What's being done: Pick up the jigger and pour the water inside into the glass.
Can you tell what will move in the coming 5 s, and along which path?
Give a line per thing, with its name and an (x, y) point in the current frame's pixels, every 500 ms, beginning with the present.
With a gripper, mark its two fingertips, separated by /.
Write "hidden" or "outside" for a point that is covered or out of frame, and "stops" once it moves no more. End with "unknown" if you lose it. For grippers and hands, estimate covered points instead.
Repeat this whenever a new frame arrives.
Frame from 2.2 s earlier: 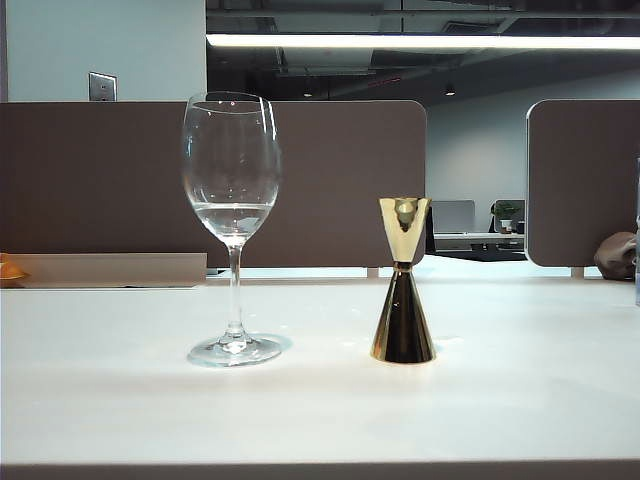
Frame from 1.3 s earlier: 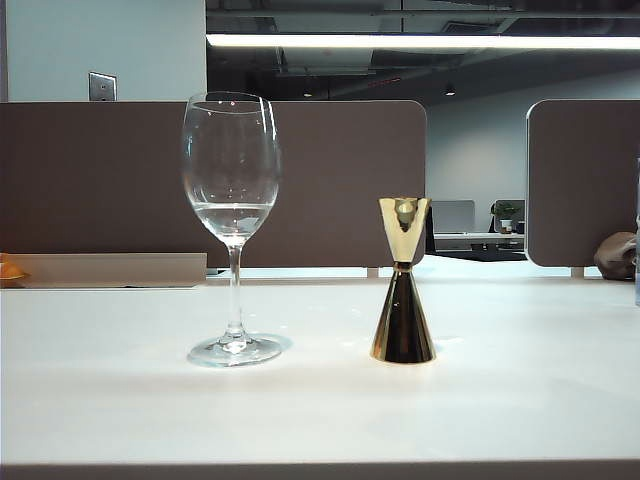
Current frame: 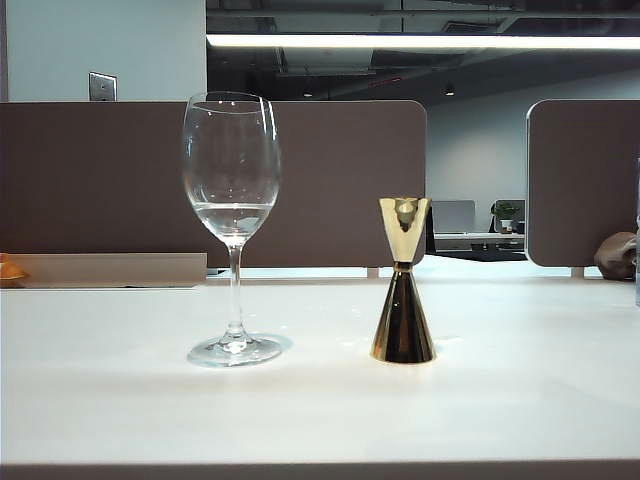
robot's right gripper: outside outside outside outside (520, 154)/(533, 167) (509, 139)/(521, 153) (528, 176)/(529, 177) (492, 233)/(501, 238) (463, 233)/(477, 240) (426, 264)/(443, 269) (408, 287)/(449, 293)

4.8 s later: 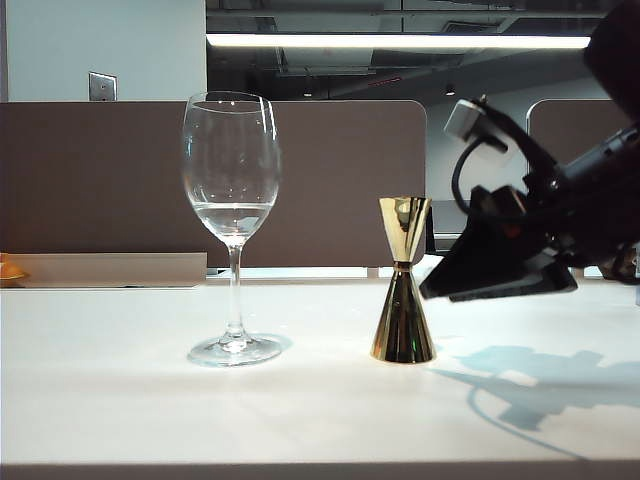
gold metal jigger: (403, 281) (403, 281) (403, 281) (403, 281) (403, 281) (403, 281) (403, 281) (400, 276) (401, 256) (399, 167) (398, 95)
robot's right gripper: (421, 288)/(447, 292) (408, 271)/(446, 275) (403, 262)/(441, 266) (396, 263)/(433, 268) (379, 260)/(414, 268) (372, 272)/(402, 278) (377, 271)/(394, 274) (380, 265)/(389, 267) (381, 248)/(388, 249) (380, 163)/(387, 166) (379, 76)/(386, 79)

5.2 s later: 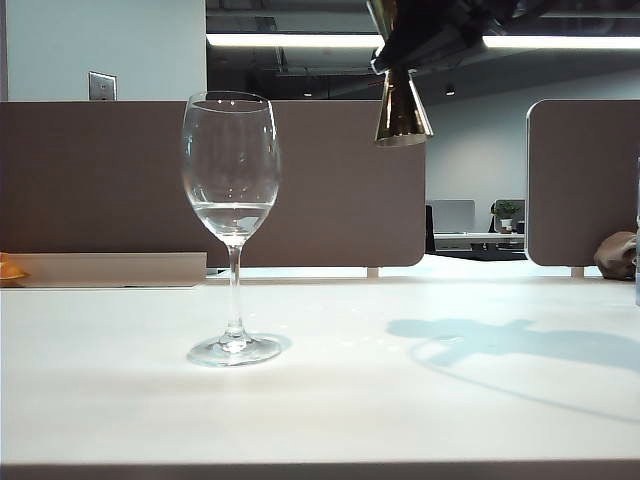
gold metal jigger: (398, 70) (357, 84) (334, 86) (327, 89) (332, 92) (338, 95) (341, 99) (313, 106) (303, 106) (308, 114) (315, 119)
robot's right gripper: (374, 66)/(381, 69) (330, 87)/(337, 90) (312, 92)/(319, 93) (300, 91)/(307, 92) (307, 95)/(314, 94) (316, 98)/(323, 97) (327, 99)/(334, 97) (289, 105)/(297, 103) (280, 108)/(288, 106) (291, 122)/(297, 118) (294, 125)/(299, 119)

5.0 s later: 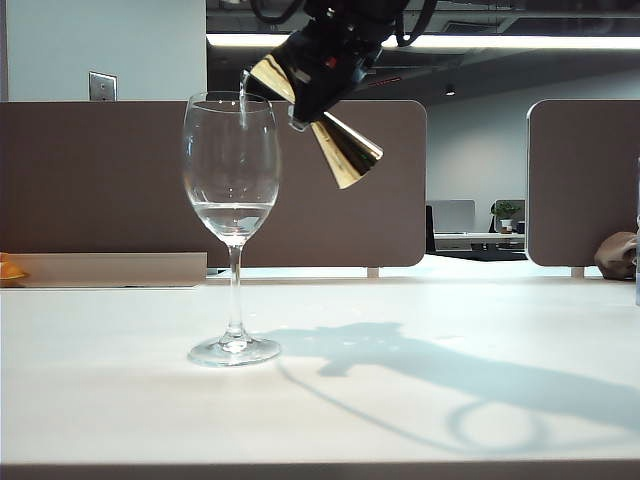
gold metal jigger: (315, 119) (320, 114) (321, 103) (315, 83) (306, 57) (308, 40) (345, 48) (434, 93) (445, 167) (411, 238) (408, 268)
robot's right gripper: (295, 125)/(299, 119) (299, 123)/(302, 116) (304, 111)/(306, 103) (299, 94)/(299, 86) (292, 71)/(290, 61) (289, 57)/(286, 47) (322, 51)/(327, 45) (410, 86)/(420, 85) (426, 167)/(436, 167) (391, 230)/(401, 231) (388, 260)/(398, 260)

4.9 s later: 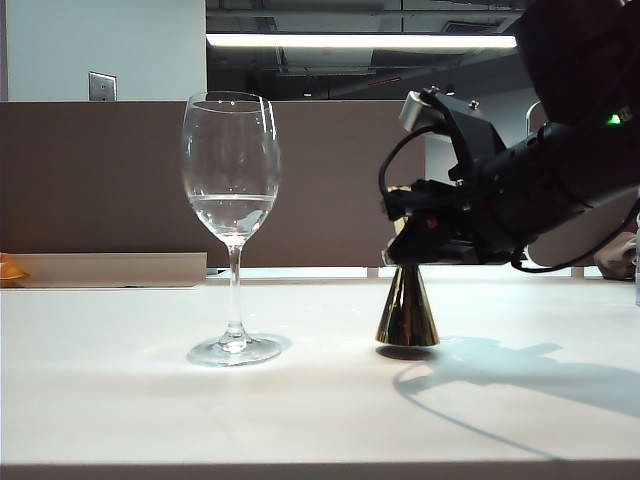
gold metal jigger: (408, 266) (406, 278) (403, 280) stops
robot's right gripper: (389, 257)/(398, 258) (386, 269)/(398, 270) (371, 281)/(404, 284) (385, 269)/(437, 274) (454, 219)/(512, 227) (585, 135)/(587, 135) outside outside outside outside outside

